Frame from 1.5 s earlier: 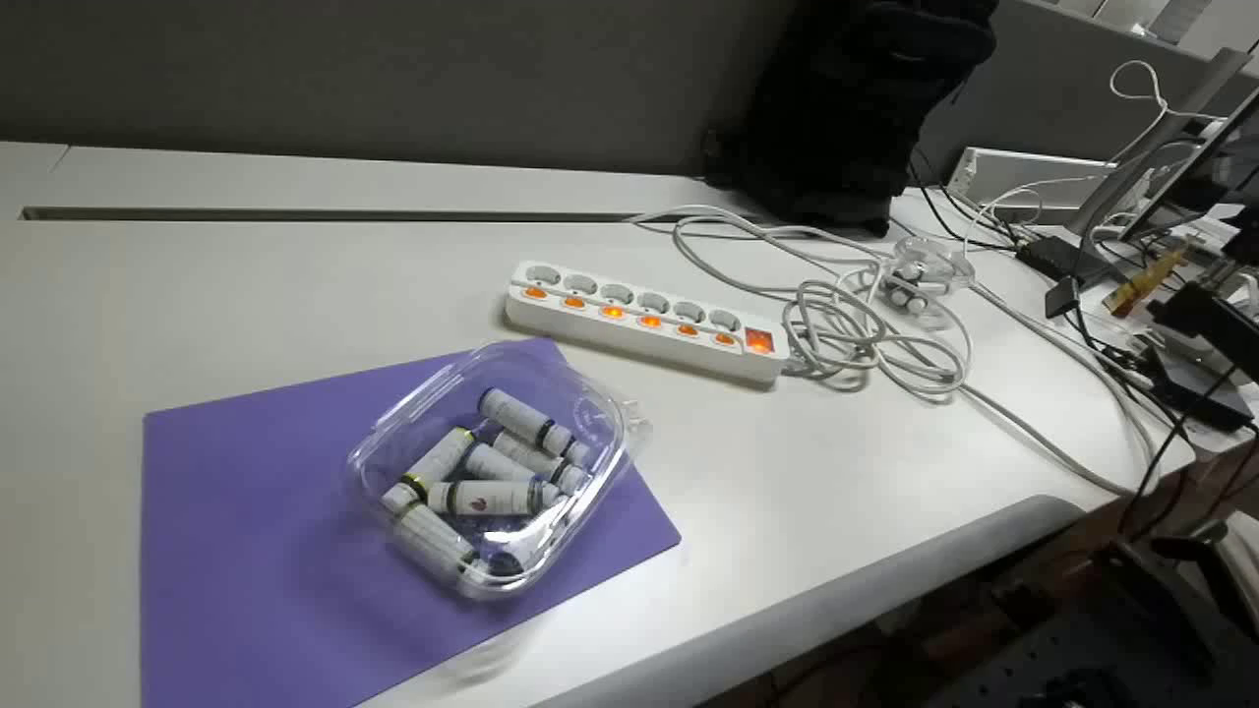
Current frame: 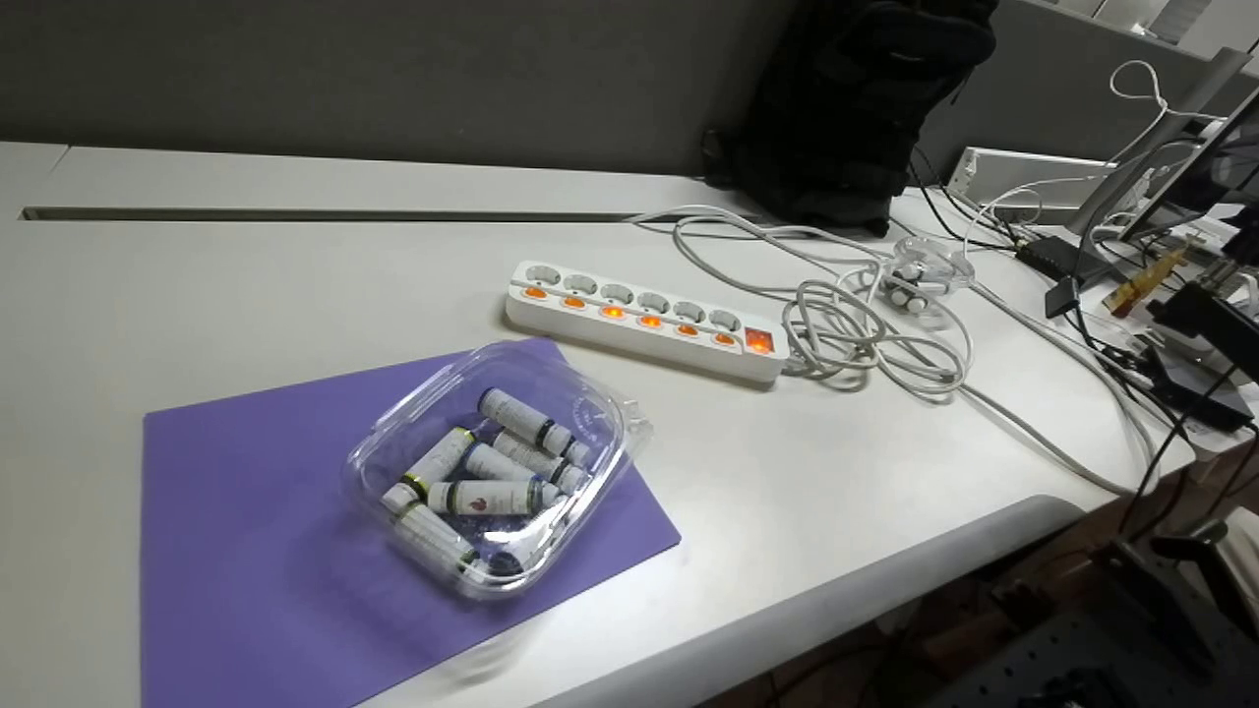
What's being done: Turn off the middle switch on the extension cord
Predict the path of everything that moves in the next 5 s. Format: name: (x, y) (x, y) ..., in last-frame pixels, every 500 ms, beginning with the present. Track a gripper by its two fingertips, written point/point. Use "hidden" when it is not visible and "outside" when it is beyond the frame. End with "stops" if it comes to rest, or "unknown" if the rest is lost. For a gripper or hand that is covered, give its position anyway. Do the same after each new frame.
robot gripper: outside outside outside (794, 183)/(891, 204) (752, 215)/(825, 230) (711, 246)/(760, 255) (679, 273)/(708, 277) (673, 286)/(694, 290) (667, 300)/(680, 302) (663, 312)/(671, 314) (662, 321)/(670, 323)

